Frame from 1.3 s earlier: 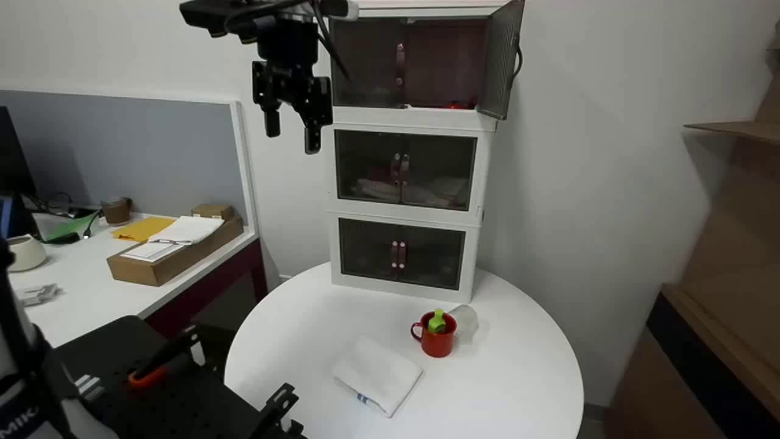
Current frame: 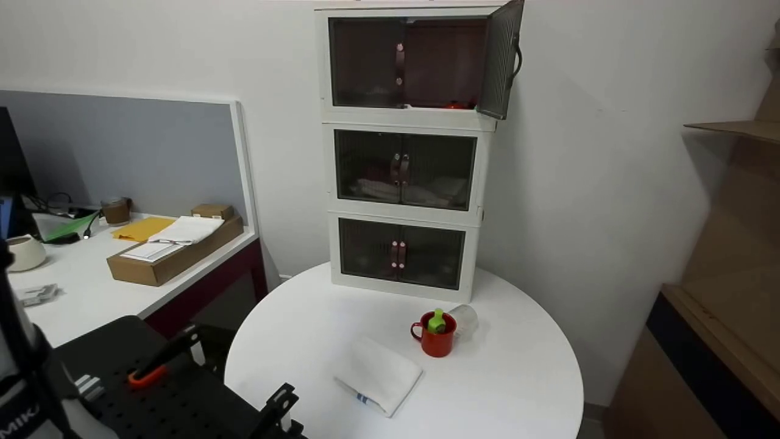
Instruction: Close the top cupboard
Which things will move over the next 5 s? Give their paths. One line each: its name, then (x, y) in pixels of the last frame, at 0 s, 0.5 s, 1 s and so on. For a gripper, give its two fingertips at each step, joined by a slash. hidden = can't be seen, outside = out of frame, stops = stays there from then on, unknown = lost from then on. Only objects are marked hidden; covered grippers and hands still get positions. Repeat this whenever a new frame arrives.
dark translucent cupboard door with handle: (501, 60) (501, 60) (501, 60) (501, 60) (499, 60) (486, 60) (473, 60) (458, 61) (447, 61) stops
black two-finger gripper: outside outside outside outside outside outside (428, 30)/(476, 29) (406, 29)/(450, 30) (391, 24)/(434, 24) (396, 40)/(437, 39) (408, 48)/(449, 47)

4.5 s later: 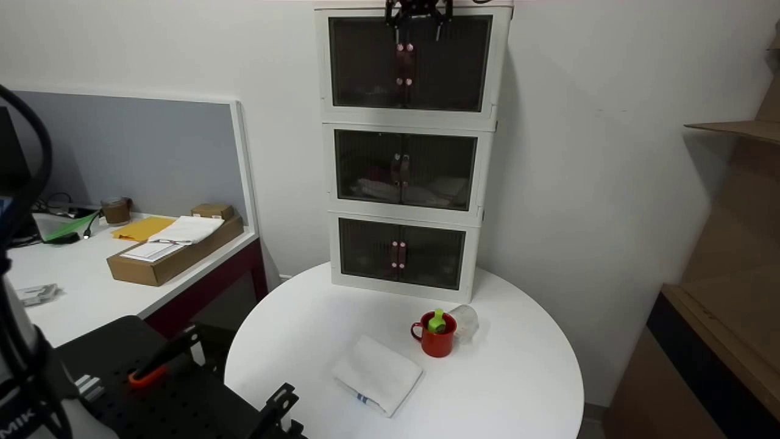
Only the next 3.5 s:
black two-finger gripper: (396, 41)/(438, 40) (409, 49)/(449, 48) (429, 56)/(470, 53) (433, 75)/(474, 71) (426, 85)/(465, 80) (425, 89)/(463, 84) (424, 81)/(466, 78) (419, 54)/(470, 55)

